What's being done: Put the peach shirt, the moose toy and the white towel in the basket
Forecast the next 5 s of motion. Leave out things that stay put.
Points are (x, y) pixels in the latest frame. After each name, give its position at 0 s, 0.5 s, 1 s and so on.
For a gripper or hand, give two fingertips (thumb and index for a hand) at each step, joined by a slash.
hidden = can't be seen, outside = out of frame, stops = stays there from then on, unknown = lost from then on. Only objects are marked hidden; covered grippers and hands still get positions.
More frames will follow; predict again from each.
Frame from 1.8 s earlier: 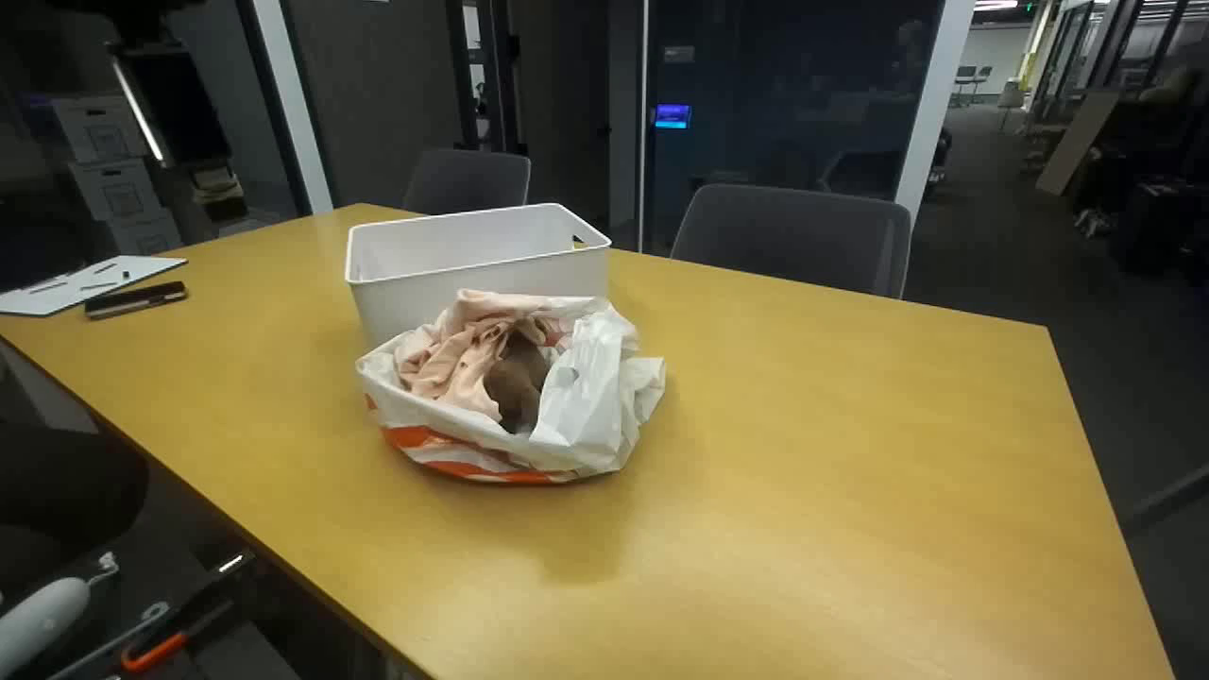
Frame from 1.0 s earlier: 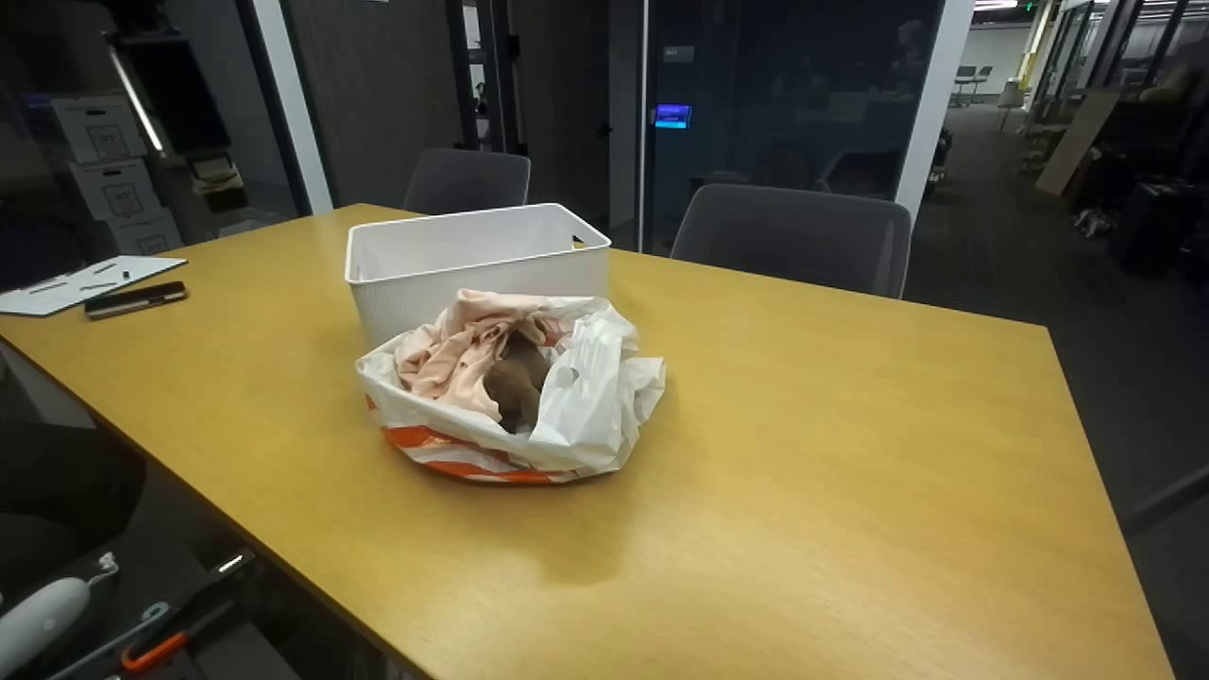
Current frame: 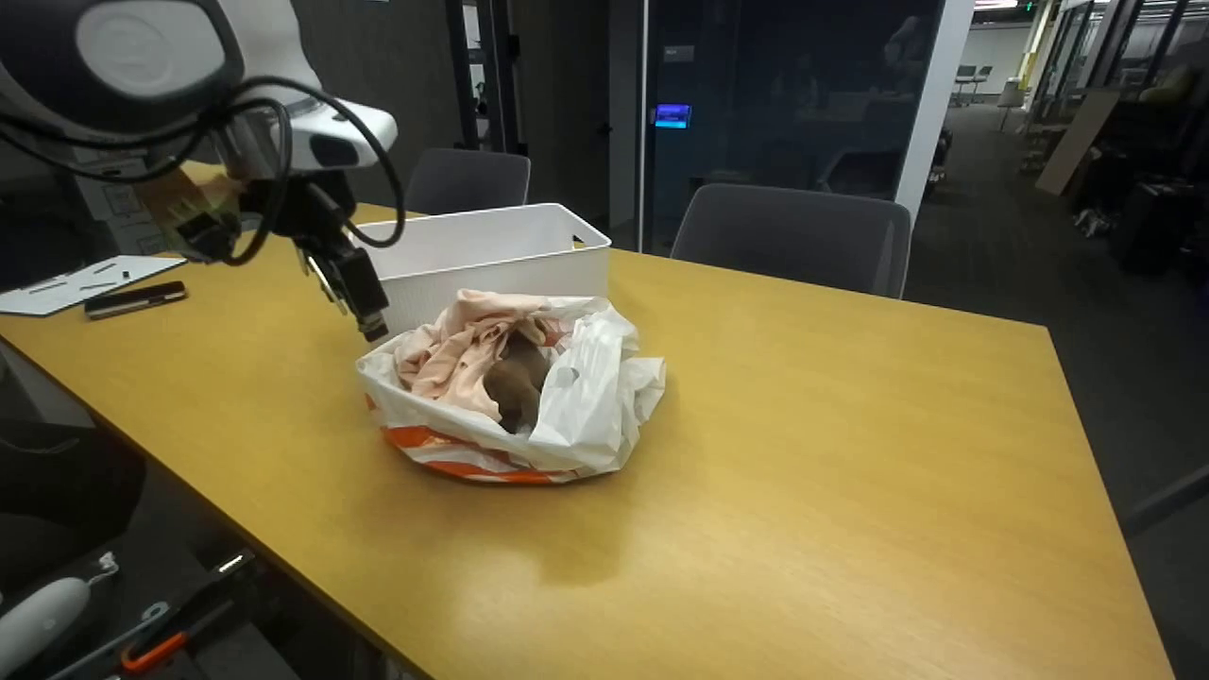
peach shirt: (472, 359) (474, 359) (473, 360) (472, 361) (473, 361) (482, 331) (478, 244) (433, 137) (403, 161) (404, 213) hidden
human hand: outside outside outside (6, 380)/(6, 395) outside outside outside outside outside (11, 234)/(21, 253) outside
gripper: (376, 333)/(340, 298) (409, 374)/(360, 349) (460, 332)/(407, 319) (446, 374)/(396, 362) (443, 376)/(422, 372) (457, 341)/(451, 340) (467, 191)/(461, 191) (375, 42)/(370, 46) (368, 115)/(363, 118) (397, 180)/(372, 191) (474, 209)/(429, 226)

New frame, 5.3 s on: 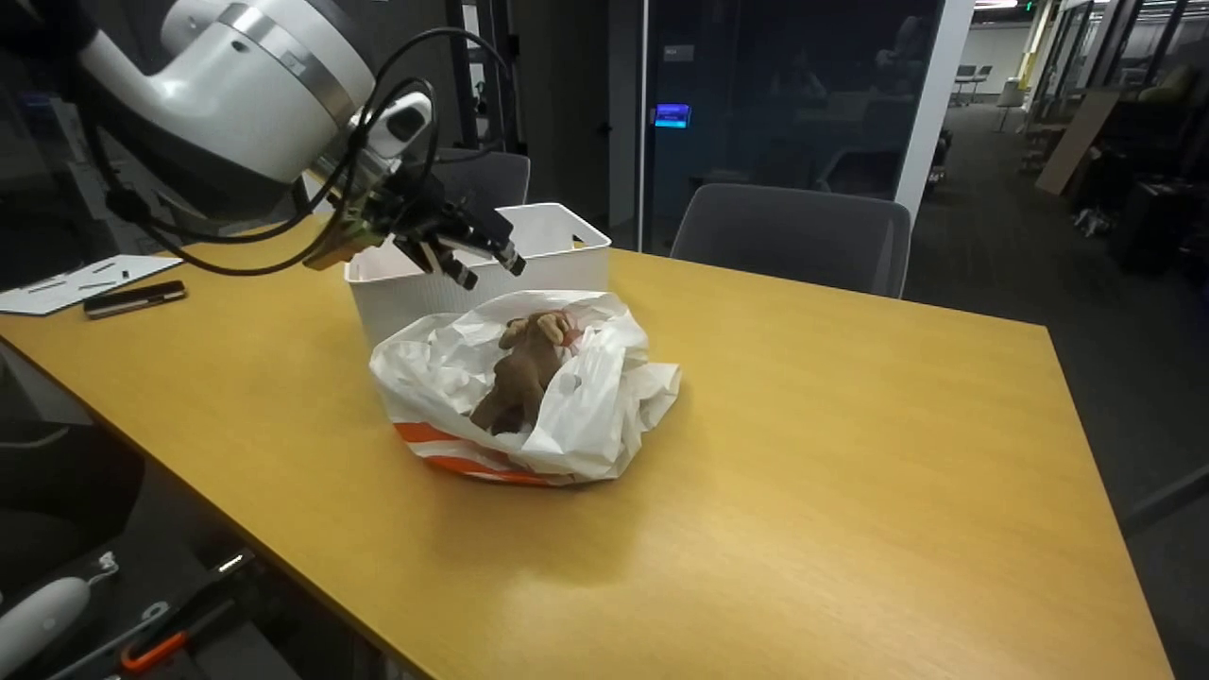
brown moose toy: (525, 374) (525, 374) (525, 374) (525, 374) (524, 371) (535, 318) (548, 263) (558, 231) (551, 185) (491, 162) (440, 206)
human hand: outside outside outside (8, 393)/(13, 412) outside outside outside outside outside (9, 249)/(22, 267) (21, 240)/(34, 257)
gripper: (519, 270)/(474, 285) (499, 350)/(451, 356) (513, 367)/(462, 370) (525, 397)/(487, 398) (517, 393)/(507, 393) (533, 329)/(522, 330) (535, 213)/(525, 219) (546, 197)/(539, 209) (537, 141)/(532, 155) (470, 150)/(464, 158) (433, 202)/(425, 206)

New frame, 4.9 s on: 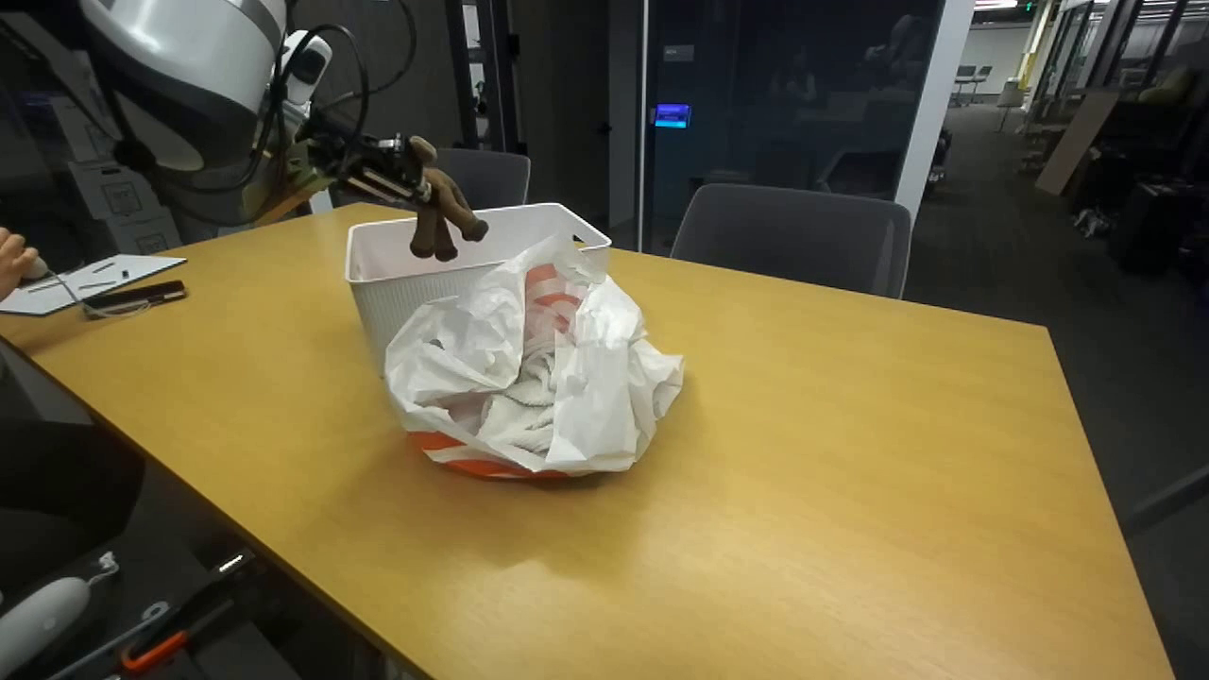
gripper: (434, 199)/(426, 203) (452, 217)/(428, 227) (521, 235)/(480, 244) (528, 319)/(497, 300) (494, 363)/(487, 319) (517, 373)/(511, 325) (537, 372)/(527, 327) (519, 376)/(509, 329) (563, 358)/(548, 312) (572, 388)/(556, 344) (600, 401)/(580, 361)

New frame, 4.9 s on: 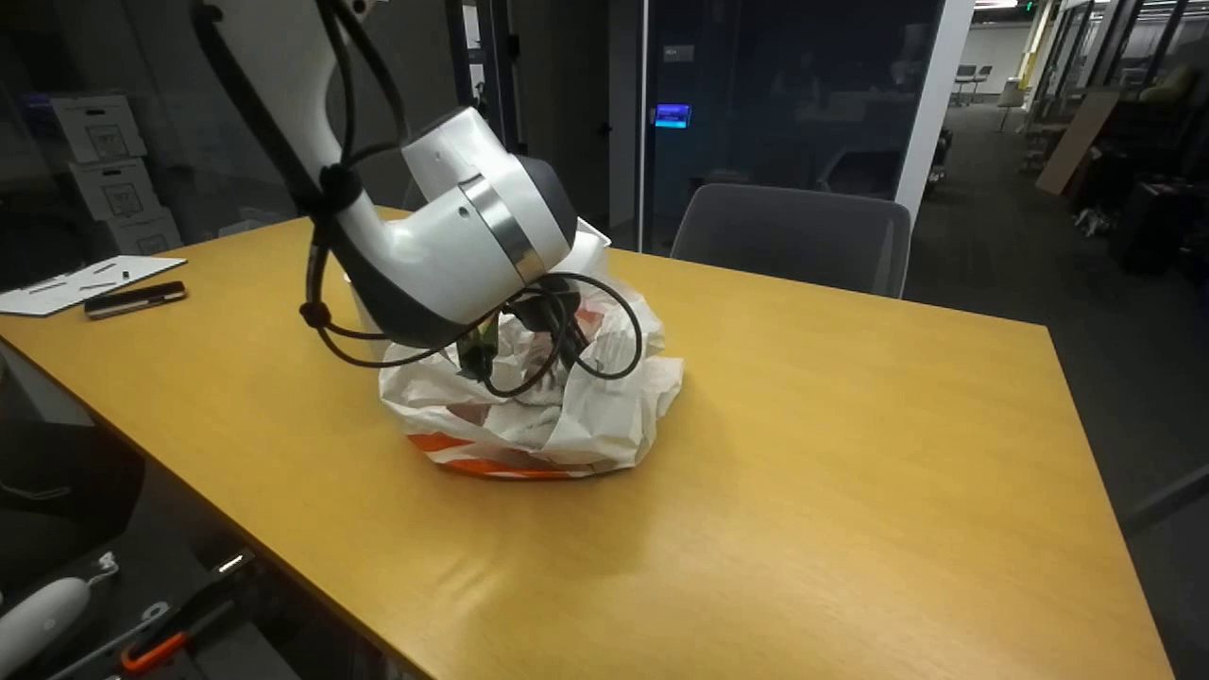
white towel: (529, 414) (532, 417) (555, 402) (541, 441) (582, 421) (554, 419) (525, 416) (558, 383) (632, 301) (685, 220) (633, 161)
white and orange plastic bag: (531, 376) (536, 375) (555, 368) (536, 401) (563, 404) (547, 418) (531, 433) (559, 413) (614, 416) stops
gripper: (601, 394)/(581, 354) (597, 409)/(584, 382) (614, 374)/(609, 367) (597, 408)/(593, 405) (623, 364)/(617, 365) (623, 339)/(618, 343) (574, 355)/(566, 358) (599, 324)/(590, 328) (649, 224)/(641, 233) (684, 145)/(679, 157) (628, 89)/(624, 99)

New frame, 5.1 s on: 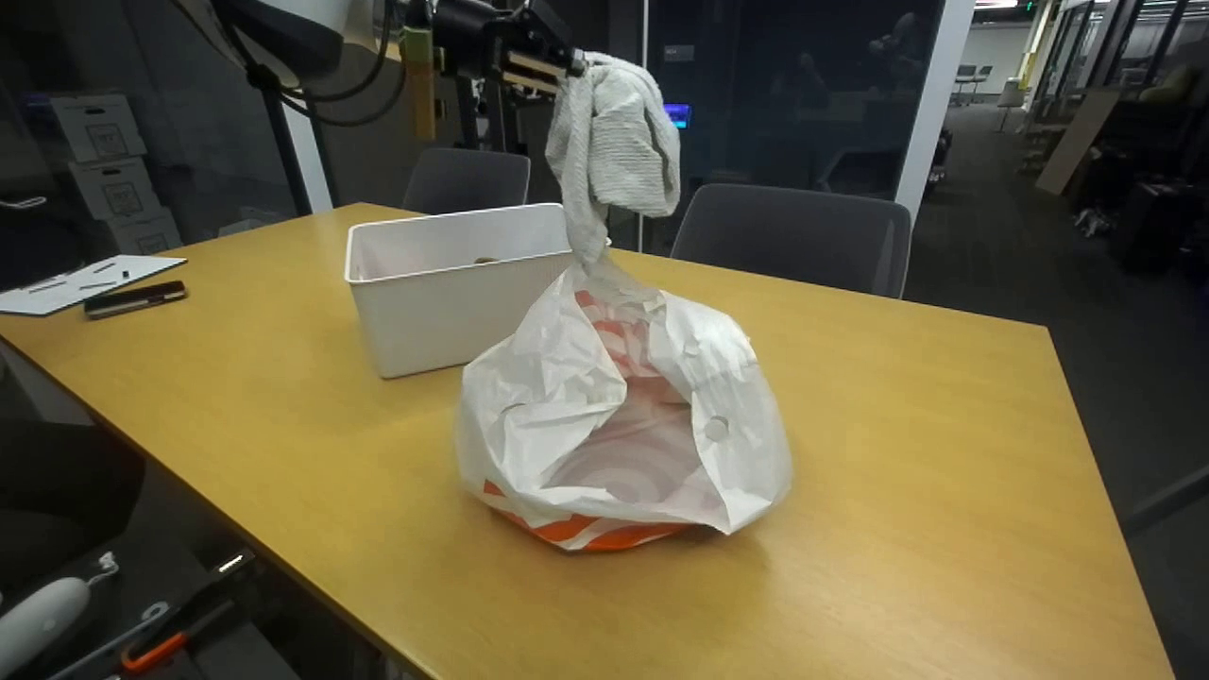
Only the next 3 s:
white towel: (612, 147) (545, 150) (495, 173) (473, 228) (459, 261) stops
gripper: (604, 75)/(601, 85) (528, 65)/(525, 70) (488, 117)/(482, 118) (464, 153)/(440, 145) (498, 220)/(464, 207) (488, 204)/(462, 206) (435, 56)/(417, 79)

